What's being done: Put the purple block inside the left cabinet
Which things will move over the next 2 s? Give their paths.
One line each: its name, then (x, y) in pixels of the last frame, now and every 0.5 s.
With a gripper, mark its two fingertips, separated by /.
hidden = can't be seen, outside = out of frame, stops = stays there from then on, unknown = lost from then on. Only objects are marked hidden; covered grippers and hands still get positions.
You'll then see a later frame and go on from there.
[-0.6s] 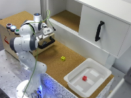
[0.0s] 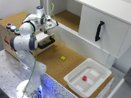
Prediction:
purple block: (45, 32) (51, 28) (56, 23) (60, 20) (61, 21)
gripper: (47, 29)/(44, 29) (56, 21)/(53, 22) (60, 17)/(58, 17) (61, 17)/(58, 17) (62, 19)/(60, 18)

